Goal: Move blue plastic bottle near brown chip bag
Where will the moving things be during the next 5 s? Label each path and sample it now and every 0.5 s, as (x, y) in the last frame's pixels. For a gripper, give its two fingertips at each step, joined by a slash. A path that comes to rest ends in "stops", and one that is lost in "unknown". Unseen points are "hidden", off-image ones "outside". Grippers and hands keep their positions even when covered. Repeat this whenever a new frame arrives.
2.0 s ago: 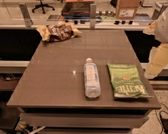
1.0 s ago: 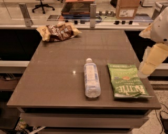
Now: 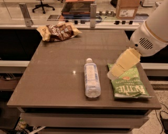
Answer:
clear plastic bottle with blue label: (92, 79) (92, 79) (92, 79) (92, 79) (92, 79) (92, 79) (92, 79) (92, 79) (94, 78) (95, 78) (96, 77)
robot gripper with yellow fingers: (111, 77)/(133, 48) (101, 72)/(132, 54) (102, 68)/(134, 57) (97, 67)/(133, 61) (92, 65)/(132, 65) (85, 66)/(128, 68) (77, 71)/(119, 69) (79, 76)/(113, 73) (85, 78)/(104, 76) stops

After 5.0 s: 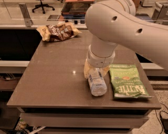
clear plastic bottle with blue label: (96, 77) (97, 75) (98, 66) (96, 54) (92, 43) (86, 33) (81, 24) (79, 27) (81, 31) (84, 35) (84, 37)
robot gripper with yellow fingers: (86, 78)/(104, 75) (88, 75)/(105, 73) (89, 67)/(107, 65) (86, 56)/(105, 54) (82, 44)/(100, 42) (77, 35)/(95, 33) (73, 25)/(89, 24) (71, 27)/(86, 27) (74, 31)/(87, 31) (78, 35)/(90, 35) (79, 36)/(91, 36)

